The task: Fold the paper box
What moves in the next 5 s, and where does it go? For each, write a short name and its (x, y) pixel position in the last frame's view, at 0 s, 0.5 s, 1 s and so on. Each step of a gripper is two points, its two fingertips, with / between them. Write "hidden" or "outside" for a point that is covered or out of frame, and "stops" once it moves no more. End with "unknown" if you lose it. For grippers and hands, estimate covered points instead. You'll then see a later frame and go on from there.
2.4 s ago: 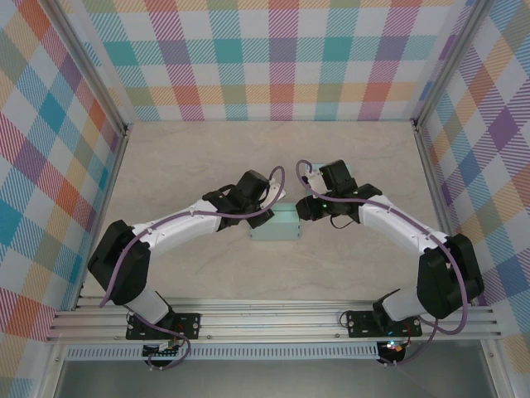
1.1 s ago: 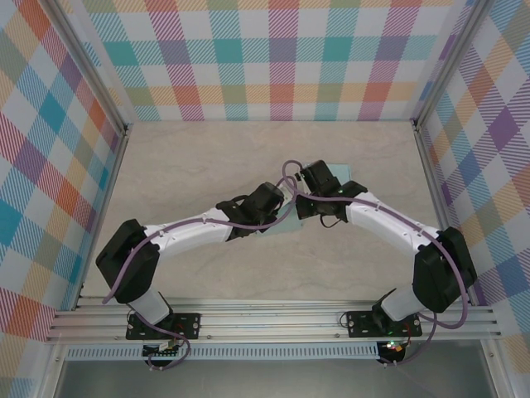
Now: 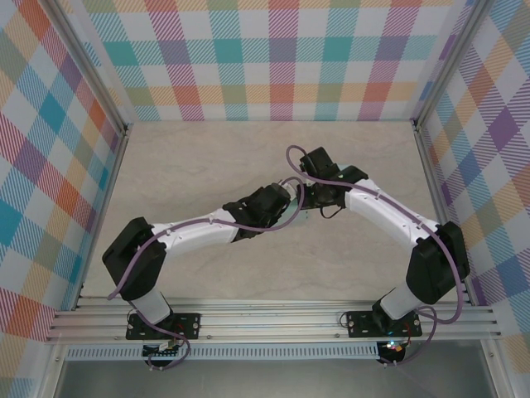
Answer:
robot's left gripper: (264, 195)/(273, 205) (253, 198)/(264, 209) (244, 200)/(250, 204) (249, 198)/(250, 198) (251, 197)/(251, 197) (253, 198)/(253, 198) (254, 199)/(254, 199) (257, 197)/(257, 197) (254, 199)/(254, 199) (252, 203)/(253, 203) (249, 205)/(253, 205)

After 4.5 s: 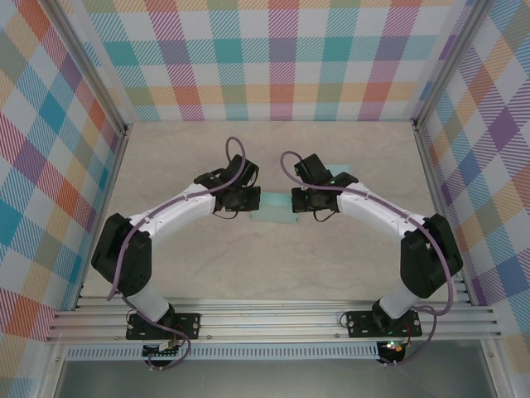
robot's left gripper: (253, 202)/(253, 202) (250, 205)/(253, 205) (229, 191)/(252, 188) (239, 196)/(255, 194) (242, 198)/(253, 195) (243, 198)/(252, 196) (245, 197)/(249, 196) (245, 198)/(247, 197) (245, 198)/(246, 198) (236, 201)/(250, 198) (244, 185)/(260, 196)
robot's right gripper: (299, 203)/(299, 203) (297, 204)/(297, 204) (297, 203)/(297, 203) (294, 204)/(298, 204) (286, 203)/(307, 201) (281, 196)/(302, 198) (286, 201)/(294, 203) (291, 203)/(296, 204) (292, 201)/(295, 201) (286, 201)/(298, 200) (295, 184)/(323, 184)

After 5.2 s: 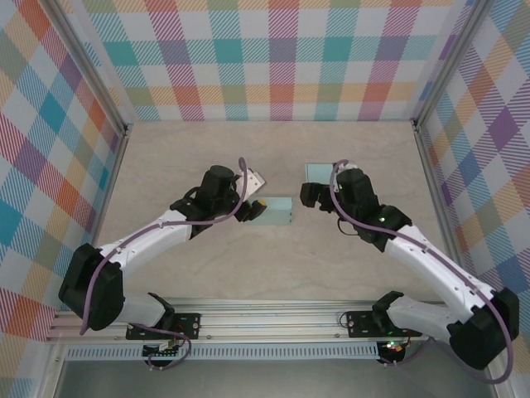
light blue paper box: (269, 211) (269, 211) (268, 207) (270, 195) (272, 182) (271, 176) stops
robot's left gripper: (250, 186)/(263, 202) (260, 195)/(267, 218) (261, 197)/(265, 215) (260, 187)/(262, 197) (268, 171)/(268, 181) (265, 172)/(265, 190) (263, 174)/(265, 200) (191, 164)/(222, 178) (149, 202)/(182, 195) (148, 212)/(178, 204) (163, 205)/(192, 202)
robot's right gripper: (306, 188)/(335, 190) (318, 197)/(348, 202) (320, 199)/(349, 203) (324, 197)/(354, 202) (325, 198)/(355, 203) (326, 197)/(357, 202) (327, 195)/(358, 199) (335, 198)/(368, 200) (348, 198)/(379, 199) (352, 195)/(383, 196) (353, 191)/(384, 191)

